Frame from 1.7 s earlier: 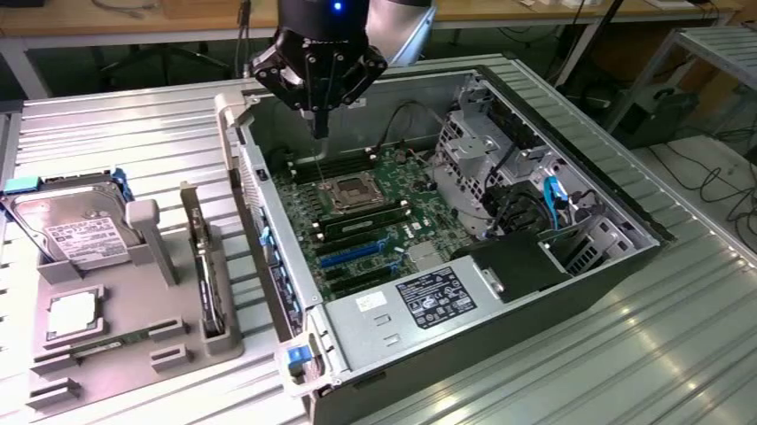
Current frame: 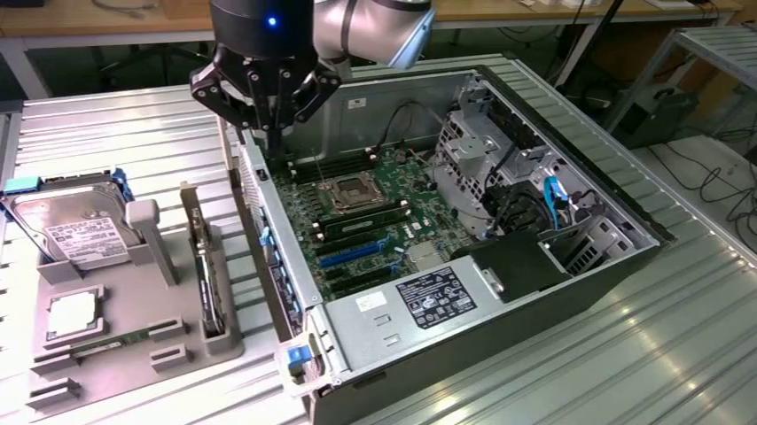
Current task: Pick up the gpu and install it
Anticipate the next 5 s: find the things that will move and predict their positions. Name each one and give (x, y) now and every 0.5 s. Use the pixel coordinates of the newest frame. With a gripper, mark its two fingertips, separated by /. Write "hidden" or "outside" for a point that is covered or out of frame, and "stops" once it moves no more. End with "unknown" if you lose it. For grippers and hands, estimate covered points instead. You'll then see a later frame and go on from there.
gripper: (276, 151)/(275, 151) (266, 157)/(265, 157) (256, 162)/(256, 162) (246, 170)/(246, 170) (236, 175)/(235, 175) (225, 179)/(224, 179) (210, 184)/(209, 184) (170, 194)/(169, 194) (164, 196)/(163, 196) stops

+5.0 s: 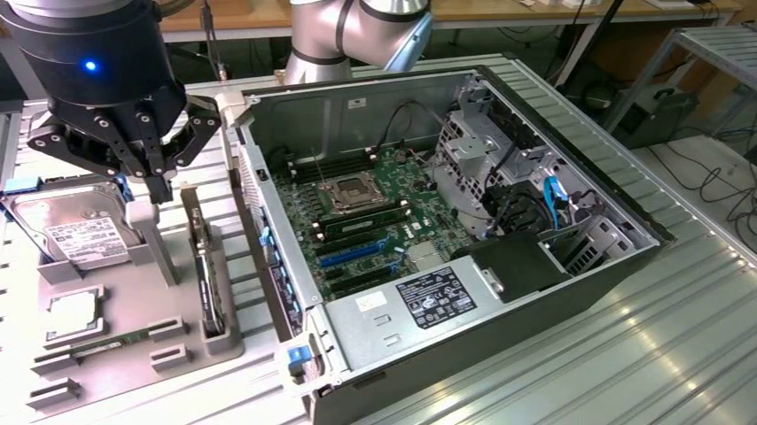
gripper: (164, 196)/(163, 196) (168, 197)/(159, 199) (186, 195)/(140, 204) (194, 200)/(135, 211) (197, 208)/(139, 220) (199, 214)/(142, 226) (201, 223)/(145, 235) (203, 228)/(149, 241) (204, 235)/(152, 248) (207, 247)/(156, 261) (209, 254)/(159, 268)

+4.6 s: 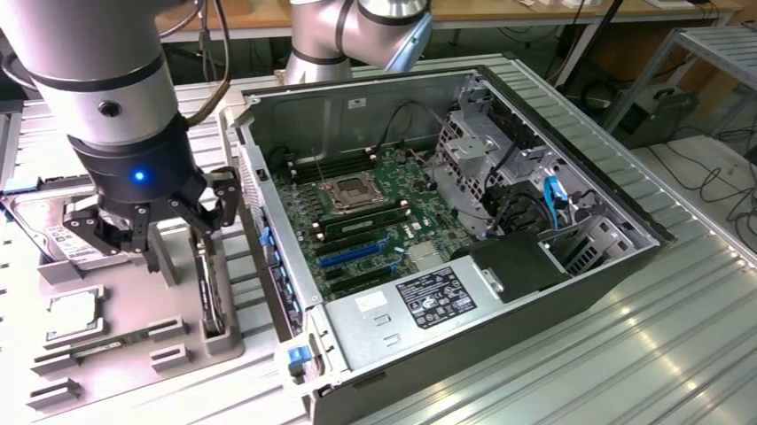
gripper: (208, 249)/(157, 263) (210, 255)/(160, 269) (219, 260)/(170, 271) (221, 267)/(174, 279) (222, 270)/(175, 281) (223, 275)/(177, 285) (229, 279)/(185, 289) (223, 283)/(192, 289) (219, 286)/(198, 290) (217, 286)/(201, 290) (214, 276)/(197, 280)

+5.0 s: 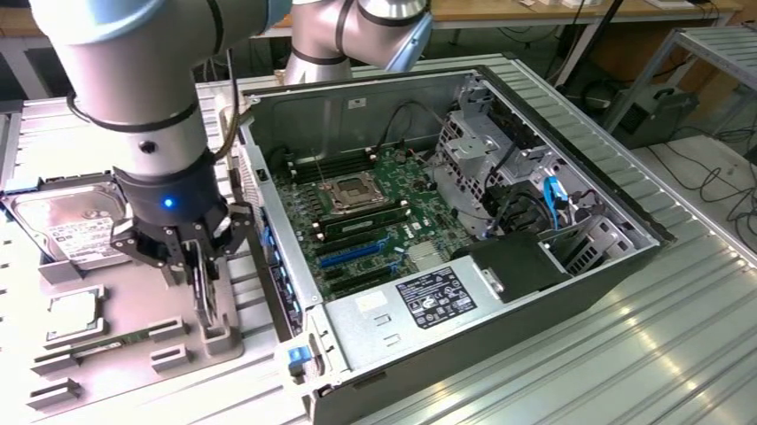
graphics card: (200, 263) (196, 254) (189, 234) (180, 210) (174, 192) (171, 178) (169, 166) (171, 156) (174, 146) (176, 135) (188, 132)
gripper: (214, 276)/(197, 280) (210, 264)/(192, 268) (204, 246)/(185, 249) (195, 218)/(175, 222) (188, 196)/(166, 200) (187, 188)/(164, 192) (183, 173)/(160, 178) (176, 149)/(151, 154) (175, 147)/(150, 152) (190, 146)/(165, 150) (203, 145)/(179, 149)

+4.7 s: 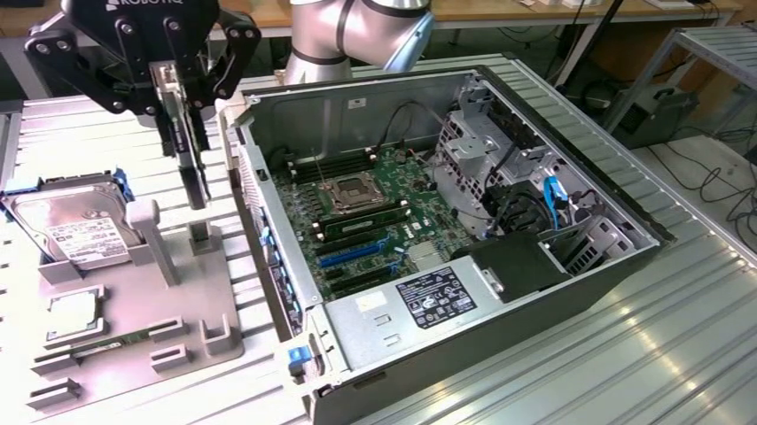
graphics card: (182, 132) (192, 131) (210, 129) (228, 127) (244, 125) (257, 124) (268, 123) (287, 121) (311, 119) (341, 117) (367, 114)
gripper: (198, 145)/(174, 150) (207, 145)/(183, 149) (225, 142)/(202, 146) (237, 140)/(214, 144) (250, 138)/(228, 142) (262, 137)/(241, 141) (273, 135)/(252, 139) (290, 133)/(270, 136) (310, 130)/(290, 133) (343, 125)/(326, 129) (365, 123)/(348, 126)

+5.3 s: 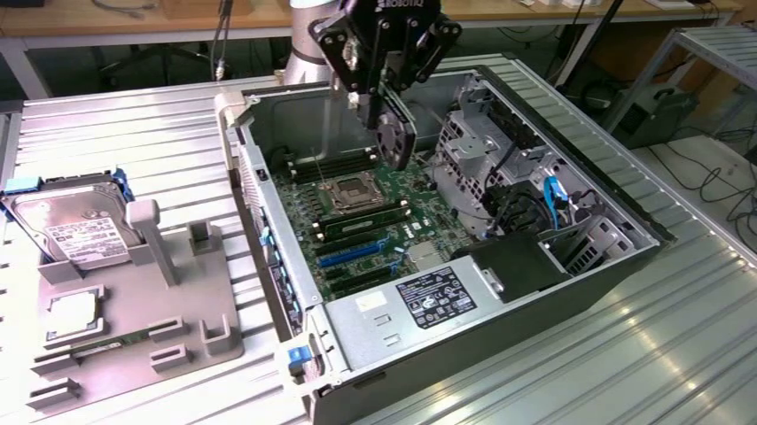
graphics card: (383, 112) (403, 110) (423, 109) (426, 109) (426, 109) (426, 109) (426, 107) (424, 106) (422, 104) stops
gripper: (382, 121)/(366, 123) (403, 118)/(388, 121) (423, 116)/(408, 118) (429, 115)/(414, 118) stops

